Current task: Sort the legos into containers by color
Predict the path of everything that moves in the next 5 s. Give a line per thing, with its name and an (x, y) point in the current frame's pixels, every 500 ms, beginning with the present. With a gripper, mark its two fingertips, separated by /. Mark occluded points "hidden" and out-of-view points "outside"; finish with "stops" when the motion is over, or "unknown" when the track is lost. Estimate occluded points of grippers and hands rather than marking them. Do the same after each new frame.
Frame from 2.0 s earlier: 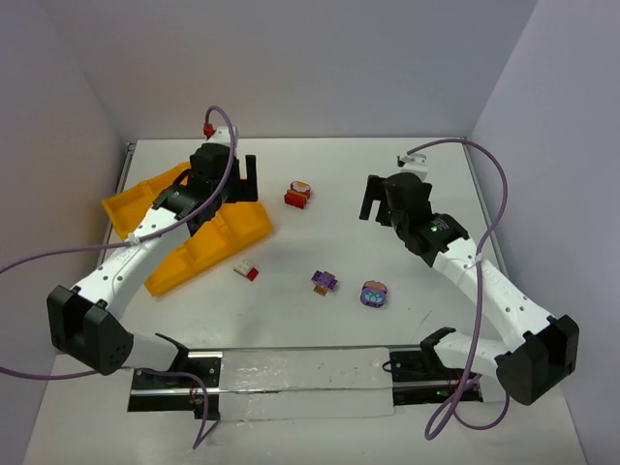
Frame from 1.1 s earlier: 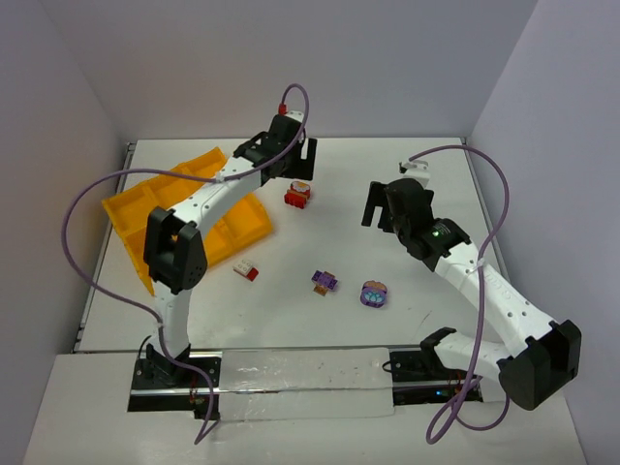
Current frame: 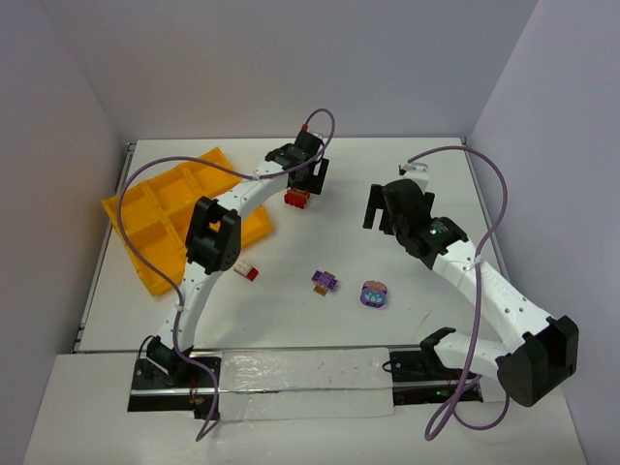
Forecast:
red rounded lego with flower print: (300, 189) (300, 190) hidden hidden hidden hidden (301, 187) (303, 190) (308, 200) (312, 207) (314, 208)
red lego brick: (295, 199) (295, 200) (295, 201) (295, 201) hidden hidden (302, 199) (305, 201) (313, 209) (319, 214) (322, 216)
robot's left gripper: (287, 183)/(313, 190) (289, 187)/(315, 194) (282, 193)/(308, 201) (286, 200)/(312, 205) (293, 204)/(320, 208) (290, 197)/(318, 200) (289, 159)/(316, 163) (297, 174)/(323, 177) (295, 194)/(320, 194) (309, 209)/(335, 208) (299, 209)/(327, 206)
robot's right gripper: (372, 214)/(407, 219) (371, 214)/(406, 219) (369, 214)/(404, 219) (367, 215)/(402, 220) (365, 216)/(399, 221) (363, 217)/(397, 222) (362, 214)/(397, 219) (363, 215)/(398, 219) (362, 214)/(396, 220) (361, 216)/(396, 222) (355, 226)/(389, 230)

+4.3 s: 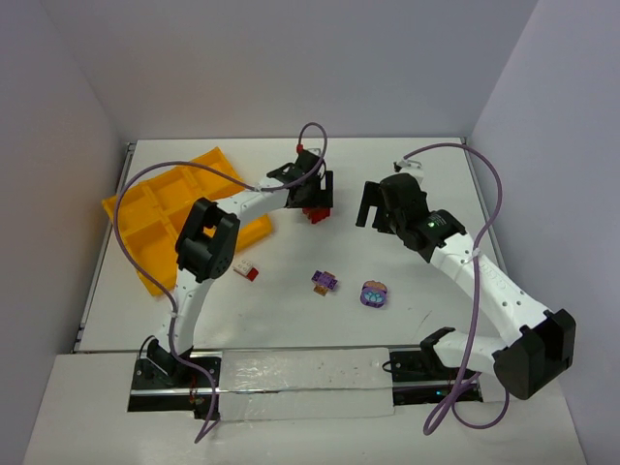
robot's left gripper: (303, 205)/(329, 205) (304, 216)/(332, 215) (283, 187)/(311, 181) (262, 166)/(290, 156) (258, 177)/(286, 168) (256, 176)/(285, 167) (256, 176)/(284, 167) (255, 176)/(284, 167) (253, 175)/(282, 166) (251, 181)/(280, 172) (249, 181)/(278, 172)
robot's right gripper: (362, 214)/(396, 220) (360, 220)/(394, 226) (341, 229)/(373, 225) (315, 218)/(341, 202) (312, 218)/(334, 200) (314, 215)/(336, 198) (314, 223)/(336, 207) (312, 219)/(334, 205) (313, 220)/(336, 206) (315, 225)/(337, 213) (317, 224)/(335, 214)

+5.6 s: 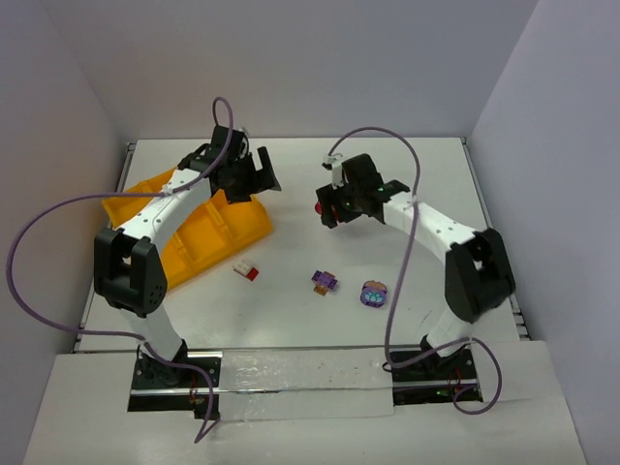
red rounded lego with flower print: (321, 207) (316, 217) (309, 220) (306, 218) (305, 218) (305, 217) (289, 208) (262, 199) (234, 190) (246, 217) (247, 222)
red lego brick: (333, 214) (330, 224) (324, 225) (324, 224) (323, 224) (322, 223) (324, 227) (328, 236) (332, 245) stops
robot's left gripper: (252, 198)/(279, 188) (282, 207)/(297, 194) (303, 218)/(318, 205) (312, 215)/(318, 210) (312, 215)/(316, 211) (312, 214)/(317, 210) (311, 210)/(316, 206) (291, 207)/(297, 202) (231, 187)/(239, 182) (220, 193)/(244, 183) (270, 214)/(295, 218)
robot's right gripper: (323, 222)/(342, 212) (319, 233)/(338, 221) (312, 235)/(331, 223) (312, 233)/(330, 221) (310, 233)/(332, 219) (310, 230)/(331, 217) (313, 212)/(340, 198) (339, 208)/(369, 203) (339, 209)/(369, 204) (337, 211)/(366, 205) (346, 213)/(377, 210)

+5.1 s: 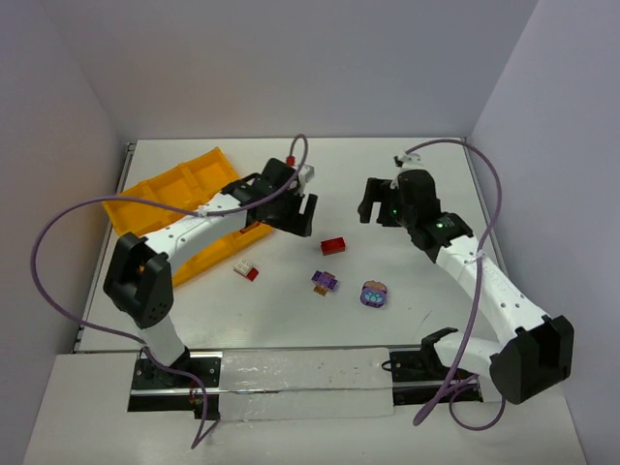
red lego brick: (332, 246) (332, 246) (332, 246) (332, 246) (332, 246) (332, 246) (328, 238) (314, 210) (307, 205) (305, 204) (302, 203)
brown flat lego plate: (334, 251) (334, 251) (334, 251) (334, 251) (334, 251) (334, 251) (331, 243) (320, 214) (314, 209) (311, 208) (308, 207)
robot's left gripper: (287, 225)/(310, 232) (321, 225)/(340, 243) (324, 227)/(339, 246) (327, 233)/(340, 250) (327, 237)/(338, 252) (330, 242)/(335, 249) (329, 236)/(336, 242) (321, 212)/(325, 213) (312, 203)/(313, 203) (308, 202)/(309, 202) (307, 204)/(308, 205)
robot's right gripper: (361, 208)/(392, 210) (397, 209)/(426, 221) (397, 210)/(425, 222) (394, 211)/(423, 223) (394, 211)/(423, 223) (393, 211)/(421, 223) (386, 213)/(414, 224) (352, 209)/(371, 211) (327, 202)/(338, 202) (314, 200)/(320, 197) (311, 193)/(312, 192)

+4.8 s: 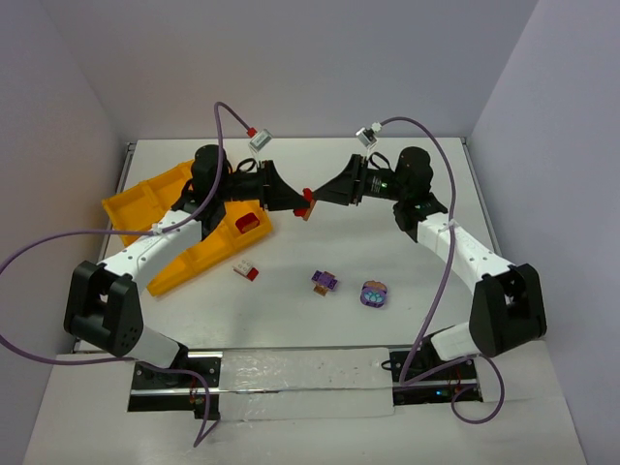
red lego brick: (303, 202) (301, 203) (299, 203) (299, 204) (299, 204) (296, 203) (293, 202) (285, 198) (274, 192) (255, 184) (231, 203)
brown flat lego plate: (309, 207) (308, 207) (306, 207) (306, 208) (304, 209) (302, 208) (299, 208) (300, 209) (307, 212) (327, 223) (335, 227)
robot's left gripper: (307, 202)/(309, 203) (306, 205)/(308, 206) (303, 202)/(305, 203) (303, 203)/(304, 204) (303, 205)/(304, 206) (301, 202)/(303, 203) (297, 201)/(298, 202) (295, 201)/(295, 201) (282, 194)/(283, 194) (254, 186)/(262, 184) (228, 205)/(238, 201)
robot's right gripper: (311, 194)/(314, 193) (311, 194)/(312, 193) (310, 201)/(311, 200) (305, 203)/(307, 203) (305, 199)/(306, 199) (305, 198)/(306, 198) (303, 198)/(304, 198) (303, 200)/(303, 200) (308, 201)/(309, 202) (328, 213)/(335, 214) (336, 217)/(344, 218)

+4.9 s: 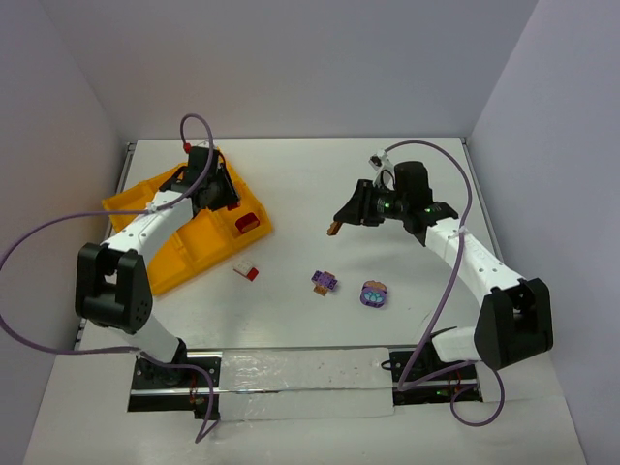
brown flat lego plate: (335, 227) (335, 229) (312, 232) (299, 231) (296, 227) (295, 223) (294, 221) (291, 217) hidden (198, 247) hidden
robot's left gripper: (229, 201)/(238, 198) (221, 197)/(248, 184) (234, 196)/(259, 193) (272, 219)/(281, 224) (285, 227)/(290, 234) (294, 226)/(296, 232) (296, 229)/(297, 230) (294, 228)/(296, 230) (233, 215)/(241, 212) (198, 237)/(207, 233) (192, 239)/(222, 226)
robot's right gripper: (336, 217)/(344, 217) (334, 220)/(342, 220) (309, 223)/(315, 222) (300, 219)/(303, 218) (297, 215)/(300, 214) (293, 216)/(295, 215) (292, 214)/(294, 213) (311, 186)/(324, 188) (375, 172)/(402, 183) (369, 195)/(395, 205) (366, 196)/(392, 205)

